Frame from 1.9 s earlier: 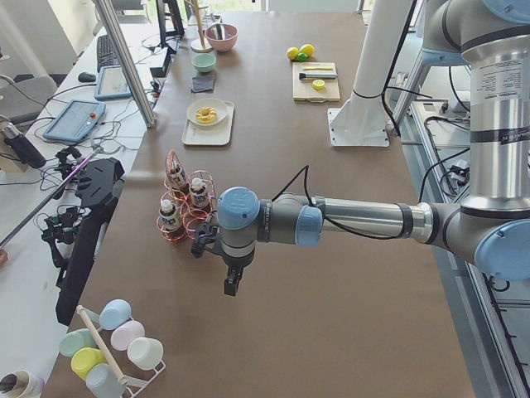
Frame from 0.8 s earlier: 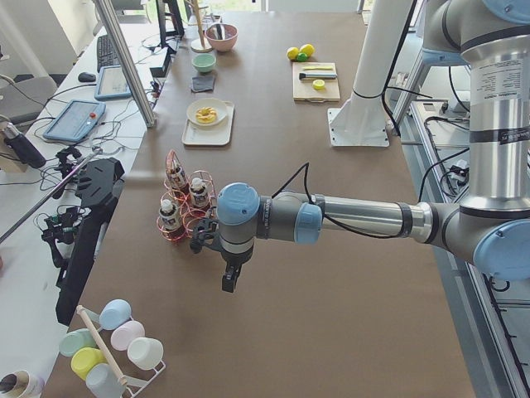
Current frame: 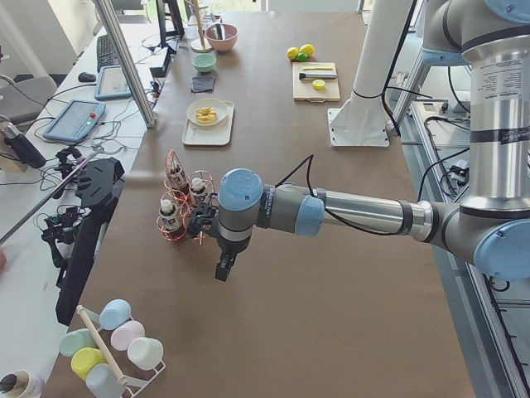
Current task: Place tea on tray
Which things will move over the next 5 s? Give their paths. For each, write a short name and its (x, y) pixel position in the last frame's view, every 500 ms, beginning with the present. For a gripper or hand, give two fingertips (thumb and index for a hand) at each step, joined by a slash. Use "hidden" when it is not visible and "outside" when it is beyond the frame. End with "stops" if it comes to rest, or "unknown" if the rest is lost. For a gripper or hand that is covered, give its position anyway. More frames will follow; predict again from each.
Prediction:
robot's left gripper: (224, 276)/(236, 247) (228, 269)/(240, 241) (237, 266)/(248, 237) (241, 228)/(247, 201) (243, 198)/(245, 174) (225, 181)/(227, 161) (208, 175)/(213, 156) (200, 184)/(206, 165) (199, 188)/(205, 170) (197, 190)/(204, 173) (195, 192)/(201, 176)

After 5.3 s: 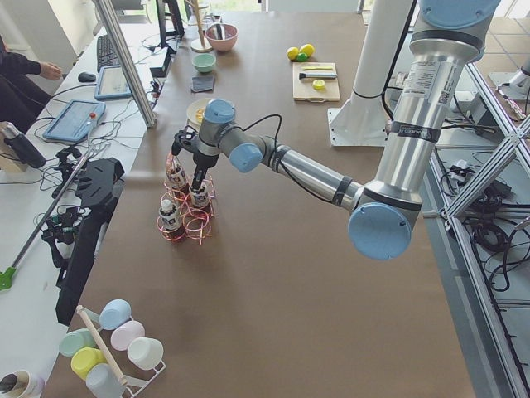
tea bottle with white cap: (200, 197) (195, 188) (190, 179) (201, 161) (223, 139) (245, 116) (254, 107) (263, 99) (268, 102) (272, 106) (273, 107)
human hand on the left: (60, 70)/(64, 75) (64, 72)/(69, 76) (69, 73)/(74, 78) (74, 73)/(80, 77) (79, 72)/(86, 76) (85, 71)/(92, 76) stops
human hand on the right: outside outside (29, 83)/(24, 88) (42, 78)/(39, 82) (64, 69)/(65, 71) (86, 60)/(91, 60) (90, 60)/(95, 60) stops
robot's left gripper: (196, 189)/(199, 179) (192, 183)/(194, 176) (181, 168)/(184, 160) (186, 143)/(188, 136) (208, 123)/(210, 116) (241, 99)/(241, 93) (256, 82)/(256, 77) (261, 79)/(261, 75) (266, 86)/(266, 82) (270, 91)/(269, 87) (270, 95)/(270, 89)

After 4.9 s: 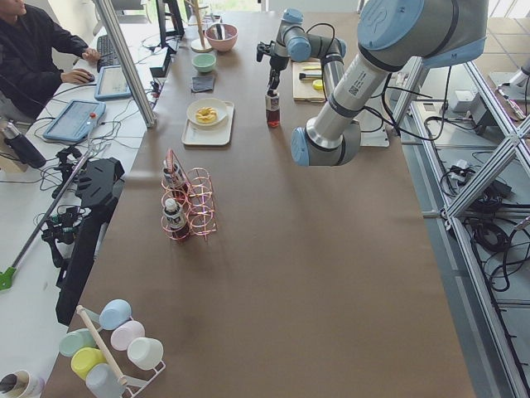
human hand on the right: (93, 61)/(99, 61) (93, 61)/(99, 61) (93, 61)/(99, 61) (95, 57)/(102, 54) (99, 50)/(107, 44) (101, 45)/(109, 39) stops
robot's left gripper: (270, 94)/(270, 90) (270, 94)/(270, 82) (264, 88)/(266, 75) (246, 106)/(249, 93) (232, 131)/(234, 117) (223, 159)/(224, 143) (220, 204)/(224, 186) (221, 251)/(229, 229) (221, 272)/(231, 246) (222, 275)/(231, 249) (222, 276)/(231, 250)
robot's right gripper: (259, 4)/outside (258, 4)/outside (256, 2)/outside (253, 2)/outside (250, 15)/(252, 10) (247, 35)/(249, 29) (261, 59)/(262, 52) (273, 71)/(272, 63) (276, 84)/(276, 74) (275, 91)/(274, 80) (271, 95)/(271, 84)

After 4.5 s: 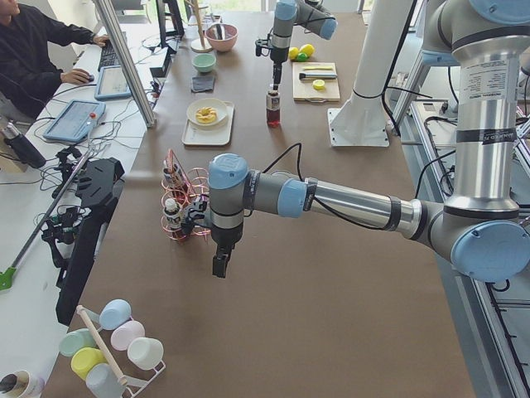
tea bottle with white cap: (273, 107) (273, 107) (272, 106) (264, 102) (247, 103) (223, 109) (209, 115) (205, 118) (204, 120) stops
robot's left gripper: (222, 276)/(231, 249) (222, 276)/(231, 250) (221, 276)/(230, 249) (218, 273)/(228, 247) (217, 270)/(227, 244) (217, 271)/(227, 245) (215, 272)/(225, 246) (209, 272)/(219, 246) (208, 273)/(218, 247) (205, 275)/(215, 249) (203, 275)/(214, 249)
robot's right gripper: (274, 91)/(274, 81) (271, 95)/(271, 85) (271, 94)/(271, 89) (267, 89)/(267, 85) (244, 83)/(244, 79) (216, 92)/(217, 88) (202, 100)/(203, 95) (199, 102)/(201, 97) (199, 103)/(200, 99) (198, 105)/(201, 97) (197, 99)/(202, 87)

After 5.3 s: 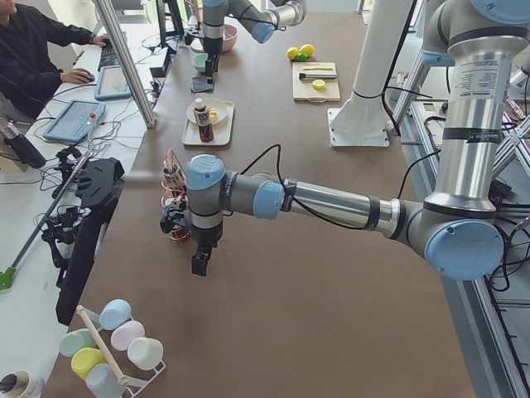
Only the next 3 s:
robot's left gripper: (203, 274)/(213, 248) (205, 278)/(215, 251) (224, 291)/(231, 261) (230, 298)/(238, 267) (231, 301)/(239, 269) (235, 303)/(242, 272) (236, 303)/(242, 272)
robot's right gripper: (209, 85)/(214, 73) (233, 58)/(234, 45) (245, 30)/(242, 18) (255, 16)/(252, 7) (261, 5)/outside outside outside

